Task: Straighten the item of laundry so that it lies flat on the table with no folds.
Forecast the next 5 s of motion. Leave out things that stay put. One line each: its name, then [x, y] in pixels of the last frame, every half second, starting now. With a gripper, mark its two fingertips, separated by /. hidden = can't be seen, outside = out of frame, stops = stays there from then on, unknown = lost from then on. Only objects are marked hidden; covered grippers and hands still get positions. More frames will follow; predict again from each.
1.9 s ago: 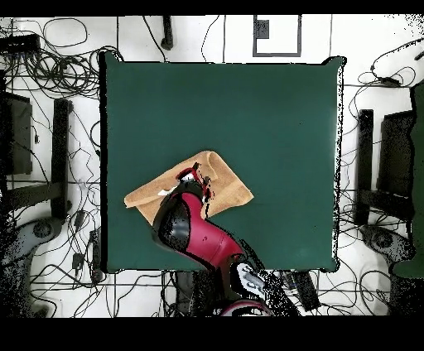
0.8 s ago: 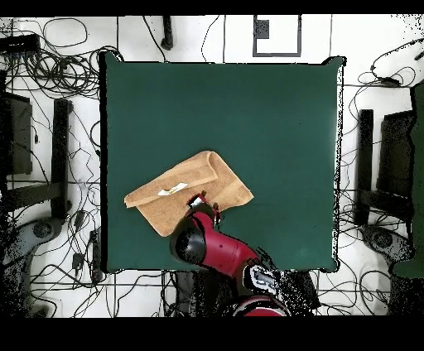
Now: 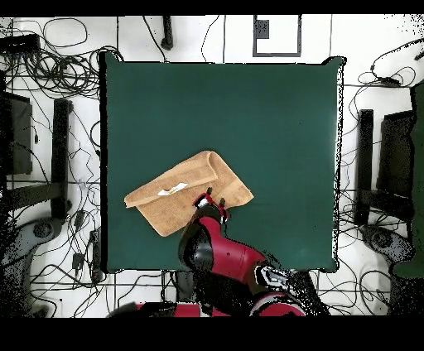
gripper: [213, 189]/[222, 197] [207, 181]/[216, 189] [190, 172]/[200, 178] [195, 169]/[205, 175] [195, 167]/[205, 174] [198, 163]/[208, 169] [199, 159]/[209, 166] [206, 162]/[206, 163] [207, 162]/[207, 162] [201, 156]/[210, 163] [202, 157]/[211, 165]

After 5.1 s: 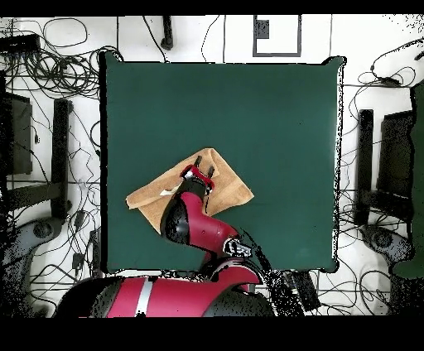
gripper: [202, 157]/[211, 165] [206, 159]/[215, 167] [206, 161]/[214, 169] [206, 169]/[214, 178] [209, 172]/[217, 181] [211, 173]/[219, 181] [210, 170]/[218, 179] [210, 169]/[217, 174] [212, 170]/[213, 170] [210, 167]/[215, 170] [207, 164]/[216, 170]

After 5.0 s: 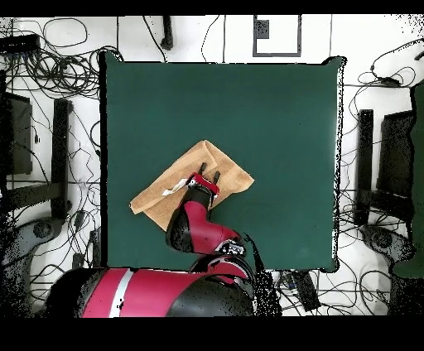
gripper: [207, 164]/[216, 170] [206, 164]/[216, 171] [205, 166]/[215, 173] [203, 166]/[212, 174] [207, 168]/[216, 175] [214, 172]/[223, 179] [214, 166]/[224, 174] [226, 160]/[236, 167] [244, 153]/[254, 160] [243, 164]/[252, 171] [245, 179]/[254, 187]

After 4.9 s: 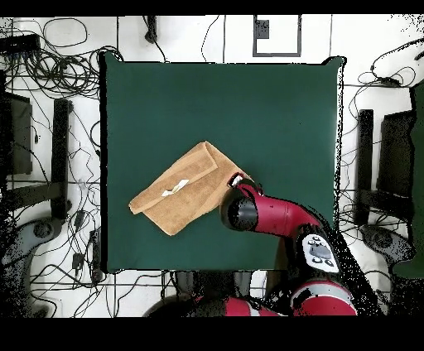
gripper: [244, 176]/[254, 184] [248, 181]/[257, 190] [244, 175]/[253, 183] [231, 174]/[241, 181] [230, 180]/[240, 187] [229, 182]/[239, 188] [231, 182]/[242, 188] [239, 178]/[249, 184] [241, 176]/[252, 182] [241, 176]/[252, 181] [244, 176]/[244, 176]

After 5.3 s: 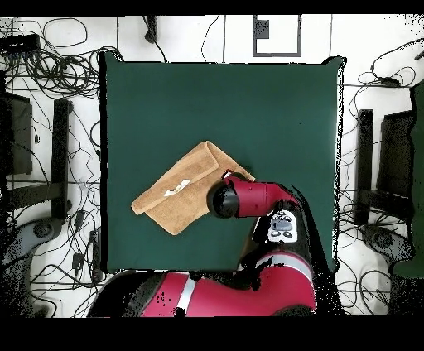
orange towel: [193, 188] [199, 188] [211, 190] [222, 192] [227, 192] [236, 191] [239, 191] stops
gripper: [244, 176]/[244, 176] [249, 178]/[249, 178] [264, 192]/[264, 192] [269, 196]/[269, 196] [253, 221]/[253, 221] [260, 216]/[260, 216] [266, 190]/[266, 190] [263, 186]/[263, 186] [259, 180]/[264, 183] [251, 178]/[263, 186] [244, 181]/[256, 188]

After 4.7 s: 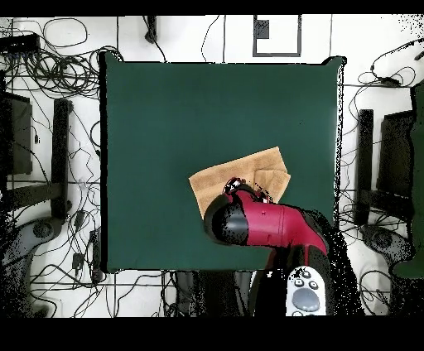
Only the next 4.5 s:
gripper: [248, 180]/[259, 188] [241, 181]/[253, 188] [239, 181]/[251, 188] [229, 176]/[240, 183] [218, 176]/[221, 178] [220, 179]/[220, 179] [221, 177]/[221, 177] [217, 173]/[217, 173] [201, 163]/[201, 163] [188, 160]/[188, 160]

